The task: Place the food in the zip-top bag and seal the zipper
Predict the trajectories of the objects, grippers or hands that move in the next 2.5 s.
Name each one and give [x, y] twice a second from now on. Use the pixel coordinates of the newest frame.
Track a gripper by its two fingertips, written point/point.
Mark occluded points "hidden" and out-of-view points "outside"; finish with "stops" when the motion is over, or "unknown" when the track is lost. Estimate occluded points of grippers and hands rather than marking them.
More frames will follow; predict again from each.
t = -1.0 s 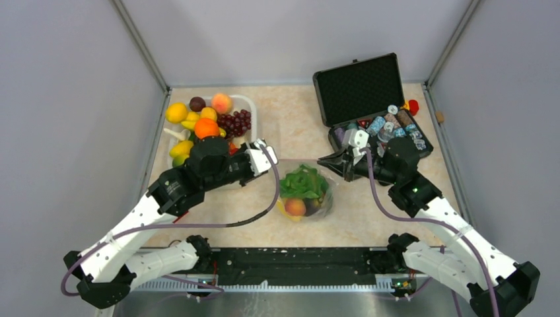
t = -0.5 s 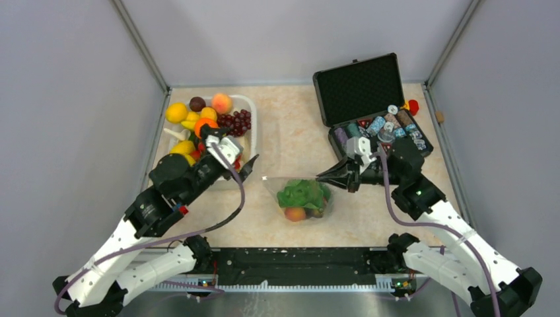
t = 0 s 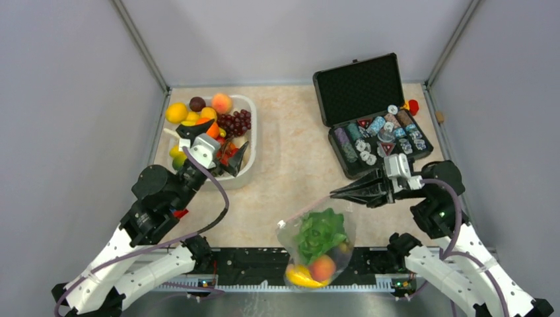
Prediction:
clear zip-top bag: [318, 243] [314, 205] [303, 175] [300, 168] stops
green lettuce: [320, 233] [313, 194] [296, 165] [292, 158] stops
small peach: [322, 267] [317, 225] [294, 191] [289, 183] stops
purple eggplant: [339, 252] [337, 217] [318, 187] [314, 180] stops
yellow mango: [305, 277] [313, 242] [296, 208] [292, 201] stops
robot's left gripper: [219, 120]/[249, 140] [229, 123]/[257, 145] [243, 124]/[269, 145] [217, 93]/[248, 99] [172, 115]/[194, 102] [153, 132]/[180, 117]
robot's right gripper: [330, 192]/[330, 192] [307, 156]/[311, 152] [330, 123]/[354, 117] [354, 112]/[375, 117] stops

